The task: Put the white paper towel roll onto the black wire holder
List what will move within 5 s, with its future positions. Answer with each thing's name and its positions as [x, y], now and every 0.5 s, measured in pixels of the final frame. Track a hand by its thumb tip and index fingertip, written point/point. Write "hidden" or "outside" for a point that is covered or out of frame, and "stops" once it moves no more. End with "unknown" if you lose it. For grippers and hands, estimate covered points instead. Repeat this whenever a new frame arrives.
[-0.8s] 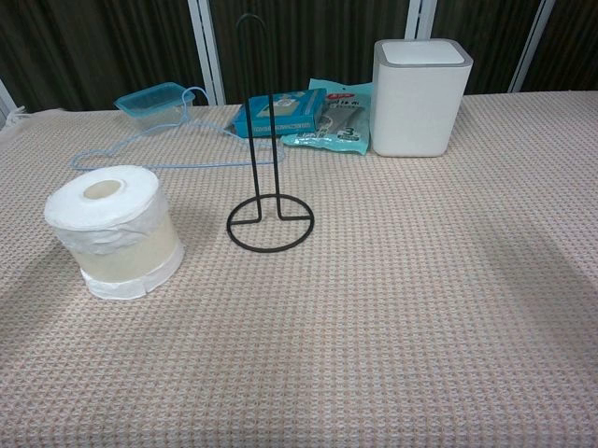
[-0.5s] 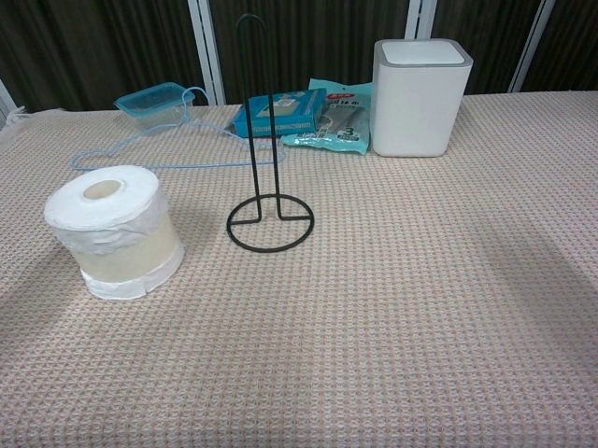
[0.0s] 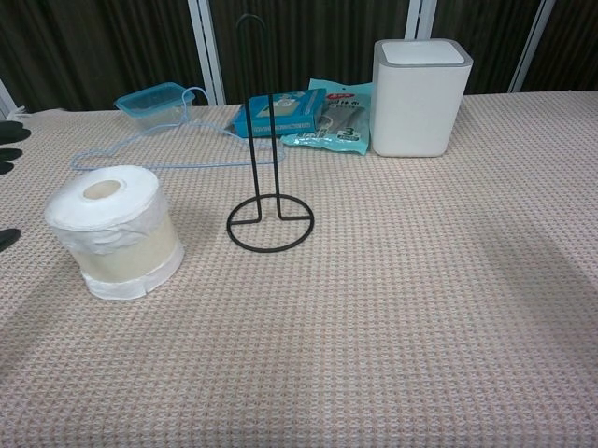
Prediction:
white paper towel roll: [116, 231] [116, 231] [118, 229] [108, 178] [92, 103] hidden [249, 2] [251, 12] [246, 31] [258, 185] [258, 185]
black five-fingered robot hand: [19, 233]/[30, 133] [100, 244]/[102, 154] [109, 233]/[113, 160] [97, 176]/[103, 107] [71, 101]/[78, 21] outside outside outside outside [231, 3]/[224, 2] outside

